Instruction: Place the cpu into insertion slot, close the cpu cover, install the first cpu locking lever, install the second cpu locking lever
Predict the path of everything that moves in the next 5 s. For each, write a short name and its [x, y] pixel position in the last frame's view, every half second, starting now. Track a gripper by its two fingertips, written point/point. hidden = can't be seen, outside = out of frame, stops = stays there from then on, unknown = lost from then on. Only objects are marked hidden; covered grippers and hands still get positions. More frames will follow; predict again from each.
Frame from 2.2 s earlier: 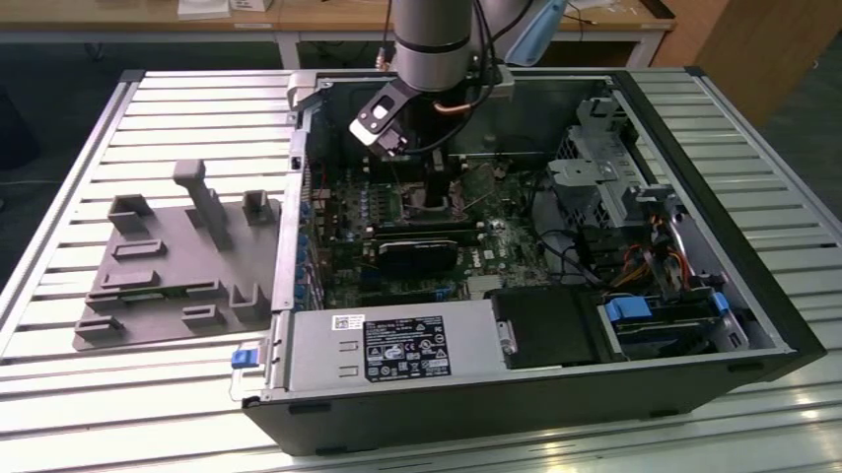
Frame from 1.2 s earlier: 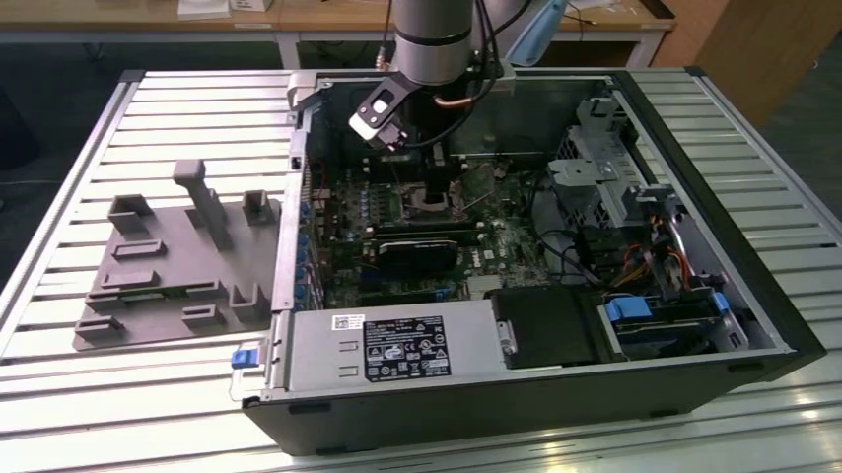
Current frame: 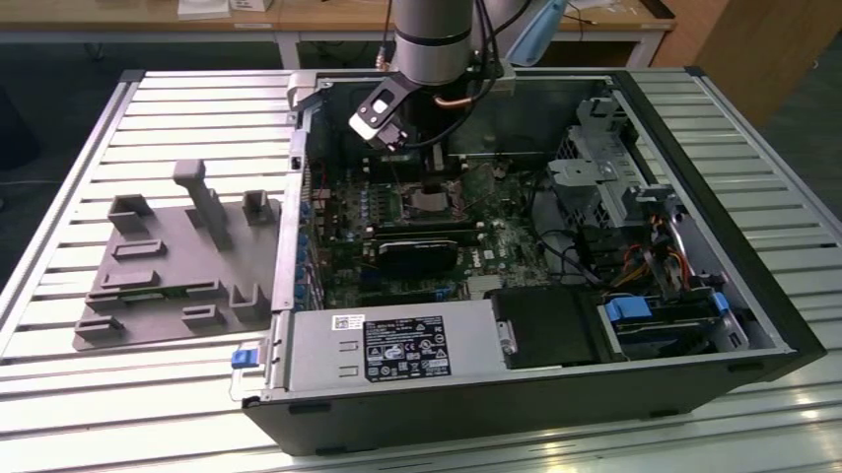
gripper: [432, 200]/[431, 191] [432, 195]/[432, 195] [432, 195]/[432, 195] [432, 192]/[432, 192] [433, 187]/[433, 187] [433, 182]/[433, 182] stops

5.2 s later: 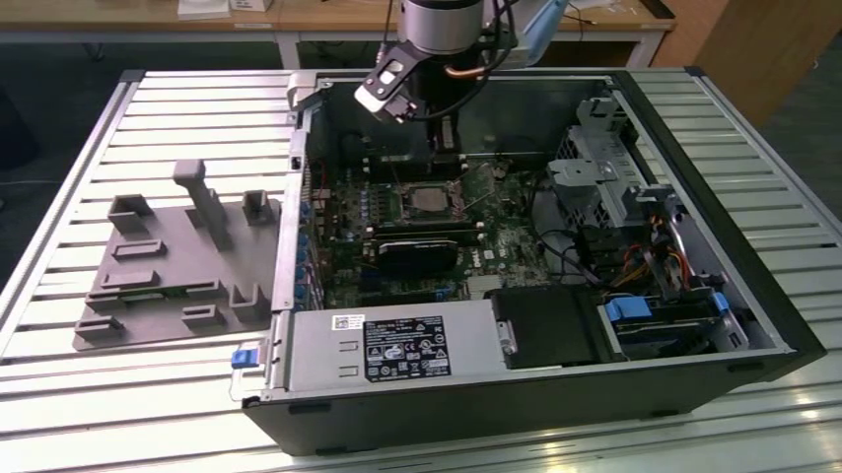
gripper: [439, 179]/[439, 179] [445, 179]/[445, 179] [453, 178]/[453, 178] [460, 178]/[460, 178] [468, 177]/[468, 177] [477, 177]/[477, 177] [487, 176]/[487, 176] [498, 176]/[497, 175] [507, 175]/[507, 175] stops

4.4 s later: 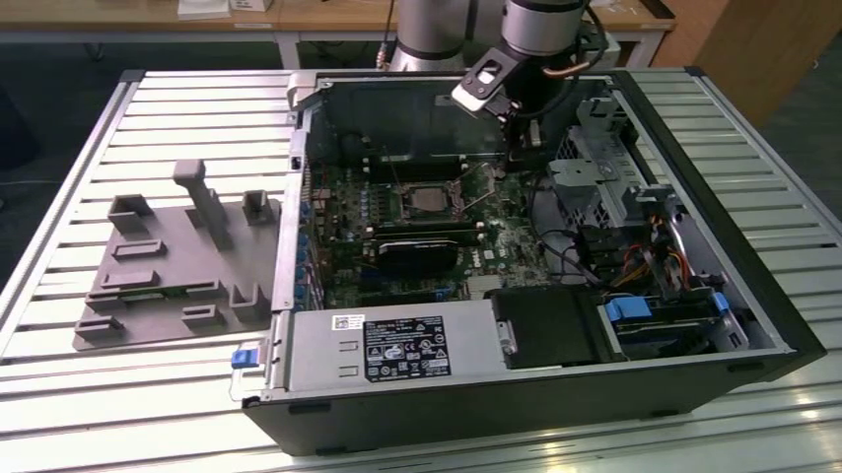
gripper: [508, 176]/[508, 176] [508, 179]/[508, 179] [505, 184]/[505, 184] [503, 187]/[503, 187] [503, 187]/[503, 187] [497, 188]/[497, 188] [490, 188]/[490, 188] [490, 188]/[490, 188] [485, 189]/[485, 188] [479, 189]/[479, 189] [472, 189]/[472, 189]

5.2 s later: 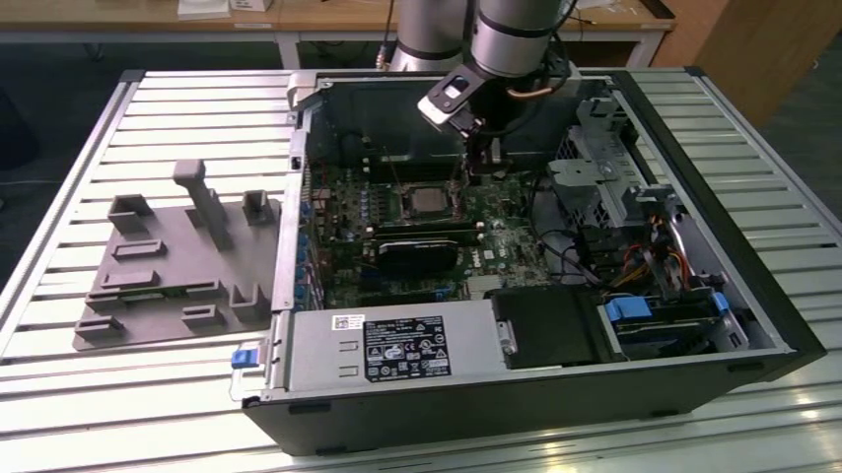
metal cpu locking lever: [464, 196] [460, 196] [457, 196] [454, 197] [451, 198] [448, 199] stops
gripper: [470, 190]/[470, 189] [462, 190]/[462, 190] [457, 190]/[457, 190] [455, 191]/[455, 191] [449, 192]/[449, 192] [442, 194]/[442, 194] [435, 196]/[435, 196] stops

